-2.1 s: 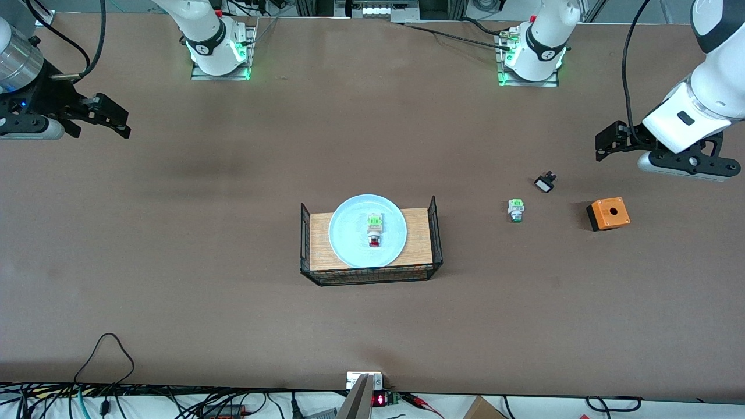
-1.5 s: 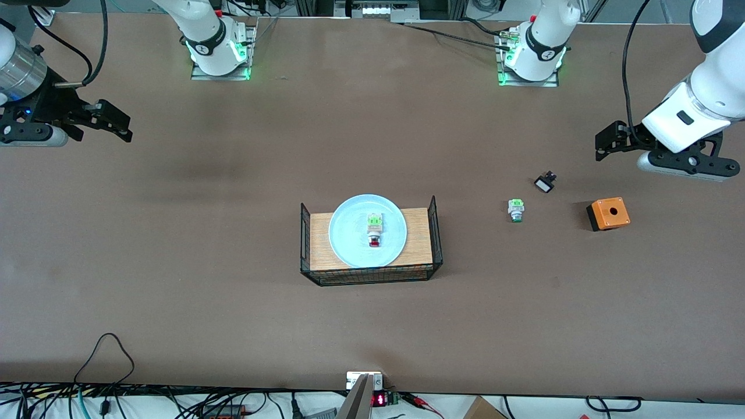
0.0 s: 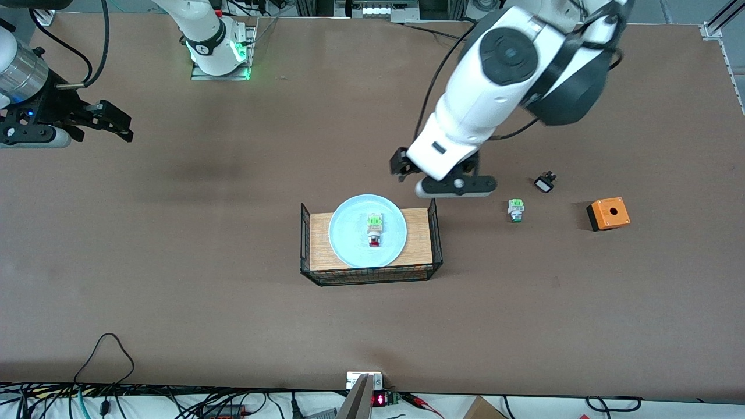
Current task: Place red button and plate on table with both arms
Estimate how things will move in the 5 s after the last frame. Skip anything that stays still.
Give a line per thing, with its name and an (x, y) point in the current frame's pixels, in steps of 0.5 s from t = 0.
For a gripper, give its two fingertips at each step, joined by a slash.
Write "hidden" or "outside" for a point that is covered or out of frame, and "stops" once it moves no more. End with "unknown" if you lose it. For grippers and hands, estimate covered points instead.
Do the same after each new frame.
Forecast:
robot's left gripper: (401, 177)/(443, 176) (370, 202)/(410, 204) (353, 215)/(391, 217) (355, 225)/(392, 226) (355, 233)/(388, 235) (359, 235)/(385, 237) (364, 236)/(381, 237) (369, 231)/(385, 231) (407, 209)/(426, 207) (497, 229)/(516, 231) (549, 242)/(566, 245)
robot's right gripper: (84, 138)/(129, 138) (84, 138)/(129, 139) (81, 138)/(126, 139) (82, 138)/(126, 139) (82, 138)/(126, 139) (82, 138)/(126, 139) (82, 138)/(126, 139) (81, 139)/(126, 140) (96, 141)/(141, 136) (176, 130)/(219, 115) (258, 119)/(294, 95)

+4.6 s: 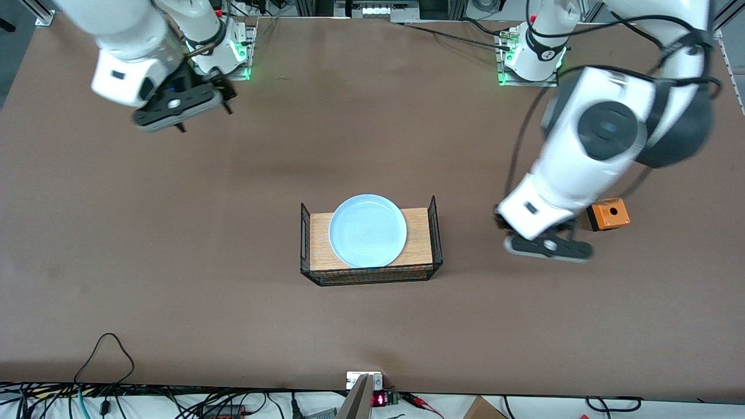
light blue plate: (368, 230) (368, 230) (368, 230) (368, 230) (368, 230) (367, 227) (352, 213) (296, 202) (212, 226) (193, 230) (199, 226)
robot's left gripper: (508, 232)/(527, 234) (547, 242)/(564, 246) (547, 240)/(562, 244) (548, 240)/(561, 243) (546, 239)/(563, 243) (542, 235)/(574, 243) (568, 226)/(607, 235) (593, 193)/(639, 201) (608, 179)/(654, 184) (596, 160)/(642, 165) (597, 160)/(643, 165)
robot's right gripper: (184, 129)/(227, 112) (268, 120)/(303, 96) (335, 162)/(360, 138) (368, 197)/(384, 172) (372, 205)/(382, 187) (379, 198)/(380, 197) (386, 179)/(387, 178) (326, 172)/(326, 172) (241, 210)/(241, 210) (224, 223)/(225, 222) (230, 218)/(231, 218)

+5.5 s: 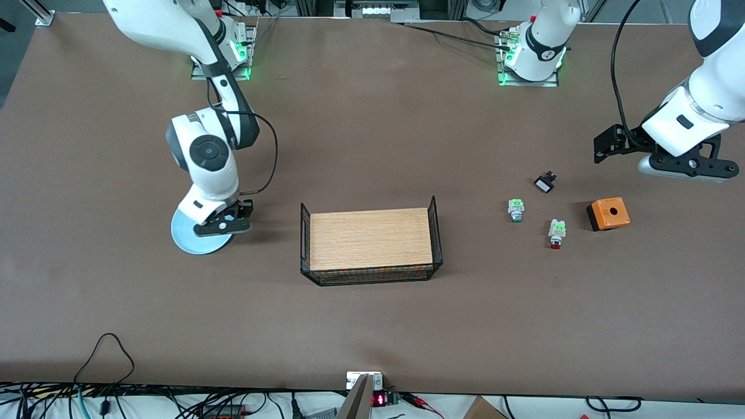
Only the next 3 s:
robot's right gripper: (216, 223)/(235, 221) (189, 217)/(225, 214) (137, 196)/(176, 191) (105, 172)/(146, 169) (95, 164)/(136, 163) (89, 154)/(135, 155) (80, 139)/(126, 139)

